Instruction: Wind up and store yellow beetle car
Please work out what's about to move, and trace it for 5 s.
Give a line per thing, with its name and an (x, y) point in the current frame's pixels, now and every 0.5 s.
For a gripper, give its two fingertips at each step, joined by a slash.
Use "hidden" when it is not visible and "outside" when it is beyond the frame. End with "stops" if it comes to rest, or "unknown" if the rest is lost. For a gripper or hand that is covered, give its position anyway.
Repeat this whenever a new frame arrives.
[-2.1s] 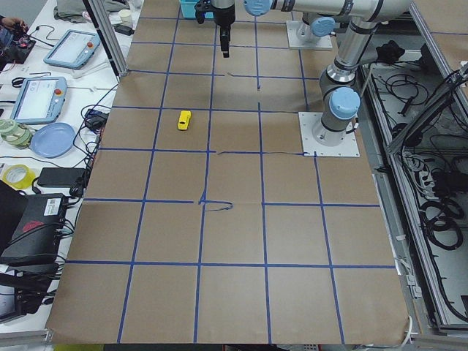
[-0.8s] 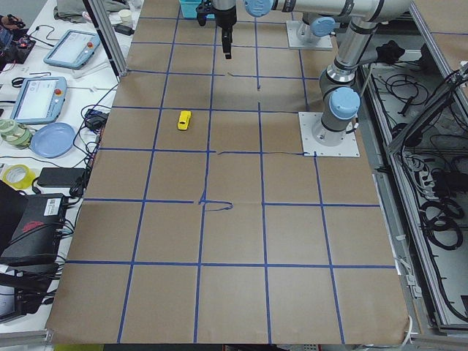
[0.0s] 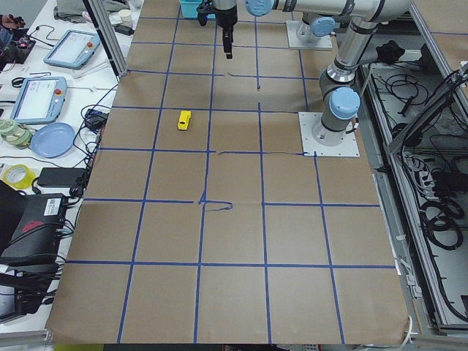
robot's left gripper: (230, 59)/(231, 44) (230, 59)/(230, 45) (228, 60)/(229, 45) (216, 64)/(213, 50) (210, 74)/(196, 63) (210, 91)/(192, 85) (203, 104)/(184, 101) (198, 114)/(180, 113) (195, 118)/(177, 118) (194, 120)/(179, 119) (189, 119)/(180, 119)

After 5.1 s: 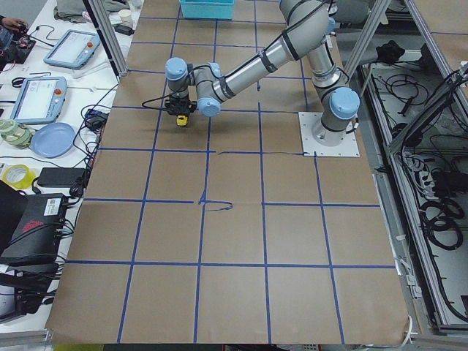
yellow beetle toy car: (183, 116) (183, 103) (183, 96) (182, 102) (181, 108) (180, 116) (179, 124) (179, 135) hidden hidden hidden
robot's left gripper: (188, 116)/(179, 116) (186, 96)/(178, 96) (188, 95)/(180, 94) (188, 101)/(180, 101) (186, 107)/(178, 107) (185, 114)/(177, 114) (184, 124)/(176, 124) (184, 136)/(175, 135) (184, 149)/(175, 149) (184, 139)/(164, 137) (183, 121)/(164, 110)

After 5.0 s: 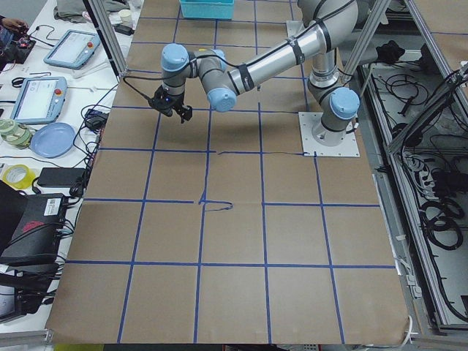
robot's left gripper: (183, 122)/(164, 111) (185, 87)/(173, 72) (191, 66)/(184, 50) (204, 49)/(201, 33) (215, 51)/(217, 36) (217, 57)/(217, 42) (219, 64)/(217, 49) (220, 65)/(218, 51) stops
robot's right gripper: outside outside outside outside outside (201, 9)/(214, 4) (205, 16)/(219, 12) (204, 17)/(218, 15) (203, 22)/(217, 20) (204, 27)/(217, 25) (209, 32)/(217, 30)

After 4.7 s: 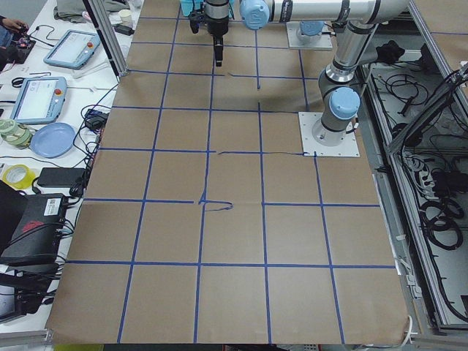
robot's right gripper: (208, 30)/(217, 28) (210, 32)/(217, 31) (208, 20)/(215, 19) outside outside outside outside outside outside outside outside

